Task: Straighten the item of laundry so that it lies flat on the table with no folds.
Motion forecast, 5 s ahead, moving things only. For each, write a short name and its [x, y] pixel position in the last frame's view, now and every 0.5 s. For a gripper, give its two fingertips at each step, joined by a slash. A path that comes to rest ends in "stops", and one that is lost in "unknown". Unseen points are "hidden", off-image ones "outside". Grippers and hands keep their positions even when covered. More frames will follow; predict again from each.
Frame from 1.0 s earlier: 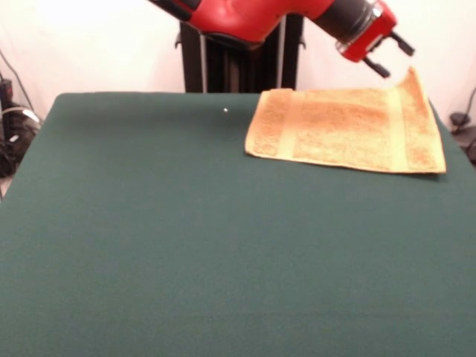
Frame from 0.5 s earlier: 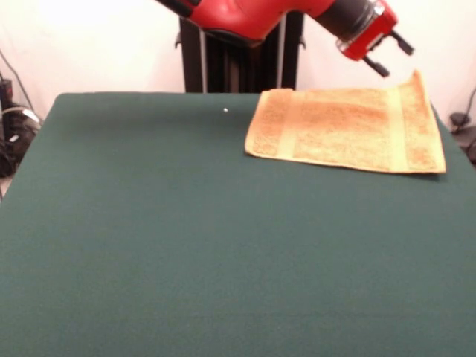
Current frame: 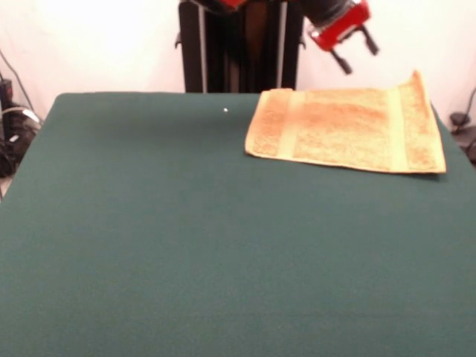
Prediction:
gripper: [378, 57]/[358, 71] [310, 53]/[288, 62] [297, 55]/[275, 63] [297, 61]/[274, 68] [298, 68]/[276, 77] [312, 90]/[291, 99] [317, 103]/[295, 112] [314, 118]/[291, 127] [298, 128]/[276, 138] [280, 131]/[259, 139] [270, 129]/[250, 137]

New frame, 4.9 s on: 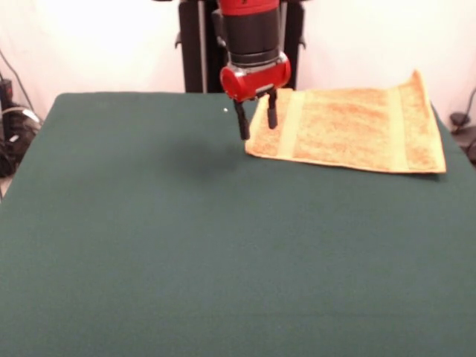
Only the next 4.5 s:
gripper: [270, 129]/[250, 137] [269, 128]/[251, 136] [272, 131]/[256, 139] [271, 132]/[255, 139] [268, 134]/[257, 138] [268, 134]/[257, 138] [262, 133]/[260, 134] [261, 121]/[261, 121] [263, 121]/[263, 121] [273, 129]/[273, 129]

